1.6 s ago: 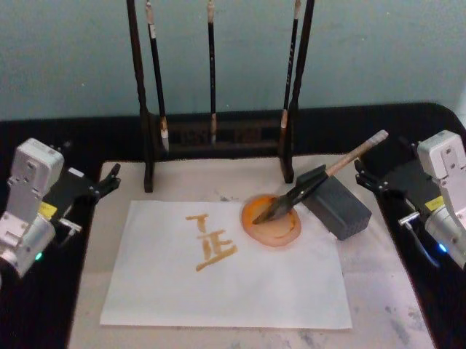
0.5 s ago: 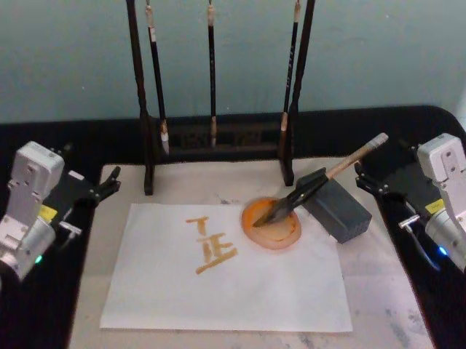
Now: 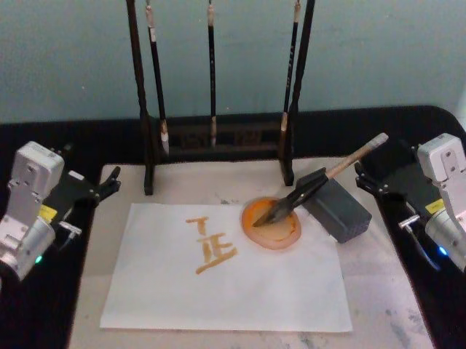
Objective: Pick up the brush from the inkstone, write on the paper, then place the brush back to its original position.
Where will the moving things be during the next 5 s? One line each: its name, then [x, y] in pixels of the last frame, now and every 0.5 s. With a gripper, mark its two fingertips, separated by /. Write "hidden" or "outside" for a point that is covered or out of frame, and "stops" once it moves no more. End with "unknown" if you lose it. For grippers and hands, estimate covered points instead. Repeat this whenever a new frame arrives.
robot's right gripper: [357, 162]/[399, 138] [357, 162]/[399, 138] [357, 162]/[399, 138] [357, 162]/[399, 138] [357, 162]/[399, 138] [356, 162]/[399, 140] [356, 158]/[394, 152] [356, 154]/[386, 165] [349, 149]/[373, 167] [339, 149]/[362, 169] [335, 150]/[358, 170]

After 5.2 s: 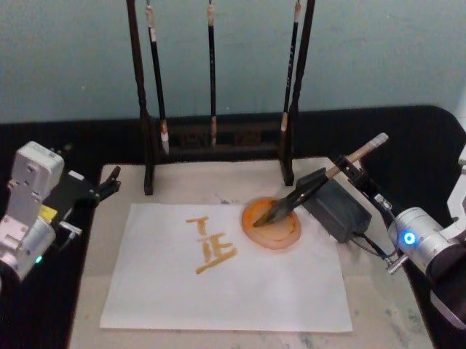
robot's right gripper: [335, 151]/[359, 172] [339, 151]/[363, 171] [339, 152]/[364, 173] [335, 150]/[361, 170] [335, 150]/[361, 170] [335, 151]/[361, 170] [336, 145]/[361, 167] [337, 142]/[360, 165] [337, 143]/[359, 164] [342, 147]/[354, 159] [347, 152]/[352, 156]

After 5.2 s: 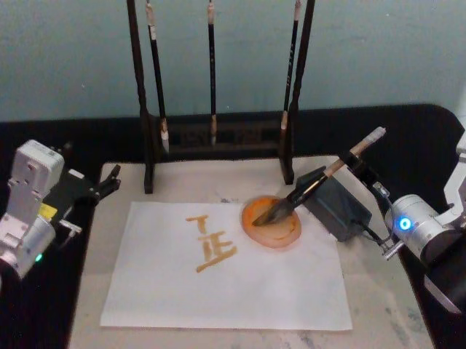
large wooden-handled calligraphy brush: [316, 180] [316, 180] [315, 169] [312, 146] [281, 133] [263, 141] [246, 150] [228, 158] [224, 161] [221, 164] [220, 164]
robot's right gripper: [347, 152]/[352, 156] [347, 152]/[352, 156] [344, 136]/[349, 140] [336, 109]/[342, 112] [297, 96]/[304, 96] [263, 107]/[270, 105] [245, 120]/[252, 116] [233, 125]/[239, 121] [226, 131]/[233, 127] [225, 134]/[231, 130] [223, 133]/[230, 129]

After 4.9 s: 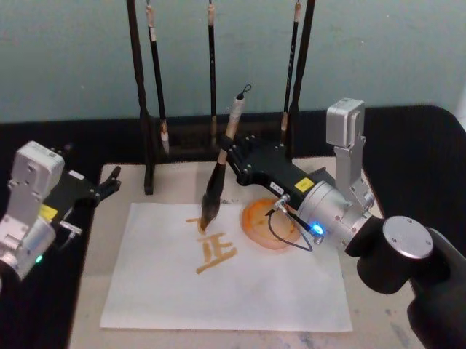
large wooden-handled calligraphy brush: [220, 164] [221, 165] [224, 165] [229, 163] [240, 152] [278, 126] [307, 145] [320, 167] [321, 174] [320, 170] [319, 167]
robot's right gripper: [224, 133]/[230, 130] [223, 135]/[230, 131] [227, 136]/[234, 132] [232, 135]/[238, 131] [239, 123]/[246, 118] [300, 91]/[306, 91] [346, 109]/[349, 113] [352, 140]/[356, 144] [355, 145]/[358, 149] [353, 137]/[356, 141] [348, 137]/[351, 141]

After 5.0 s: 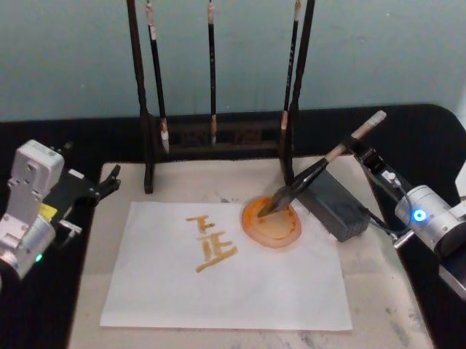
large wooden-handled calligraphy brush: [319, 167] [315, 172] [312, 174] stops
robot's right gripper: [348, 137]/[351, 141] [344, 143]/[347, 147] [342, 146]/[345, 150] [341, 145]/[345, 150] [336, 139]/[348, 154] [334, 136]/[351, 158] [338, 139]/[355, 161] [350, 148]/[372, 167] [329, 149]/[367, 152] [311, 170]/[355, 158] [311, 170]/[355, 158]

